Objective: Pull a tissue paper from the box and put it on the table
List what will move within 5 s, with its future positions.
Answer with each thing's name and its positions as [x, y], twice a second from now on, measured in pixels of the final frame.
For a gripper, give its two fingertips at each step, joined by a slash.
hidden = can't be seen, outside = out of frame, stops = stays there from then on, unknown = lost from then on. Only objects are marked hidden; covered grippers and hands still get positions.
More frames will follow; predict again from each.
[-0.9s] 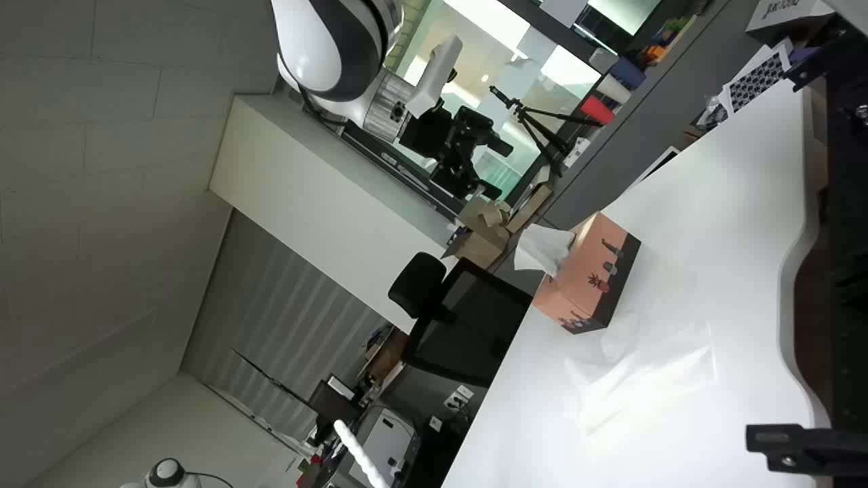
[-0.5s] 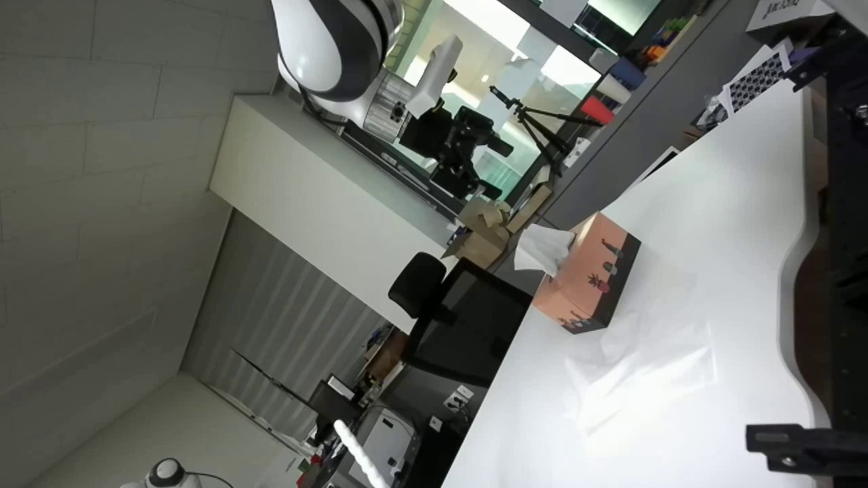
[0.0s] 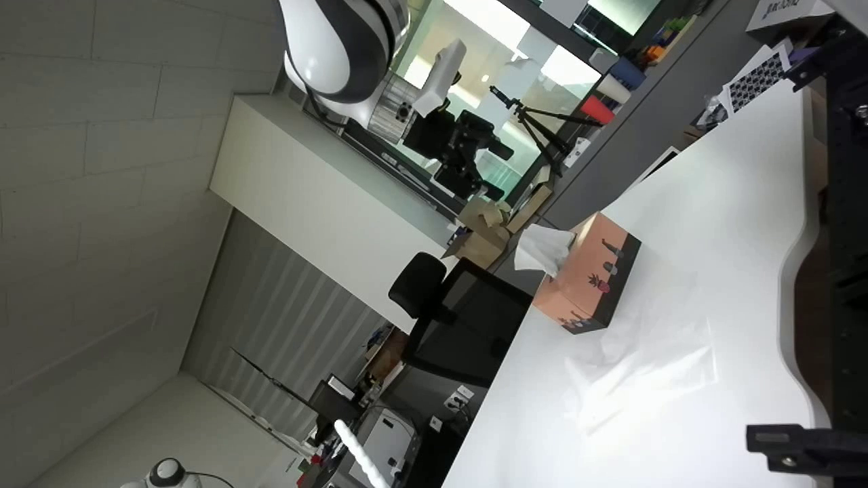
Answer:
white tissue: [547, 252] [547, 252] [547, 252] [547, 252] [547, 252] [546, 252] [544, 251] [528, 242] [500, 261] [505, 317] [592, 345]
black robot gripper: [500, 195]/[513, 153] [508, 213]/[524, 212] [508, 233]/[522, 235] [513, 246]/[524, 249] [530, 244]/[539, 246] [542, 242]/[548, 244] [533, 240]/[537, 242] [498, 224]/[502, 225] [456, 243]/[460, 242] [452, 305]/[456, 303] [532, 311]/[536, 307]

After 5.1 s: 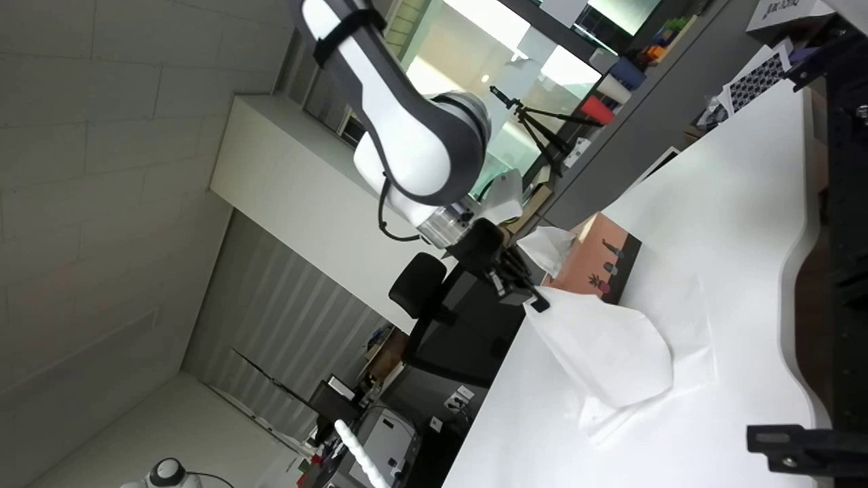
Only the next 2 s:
white tissue: [605, 347] [635, 345] [643, 351] [645, 347] [637, 333]
black robot gripper: [544, 309]/[548, 305] [583, 329]/[587, 325] [605, 351]/[610, 346] [601, 352]/[606, 337] [575, 333]/[578, 297]

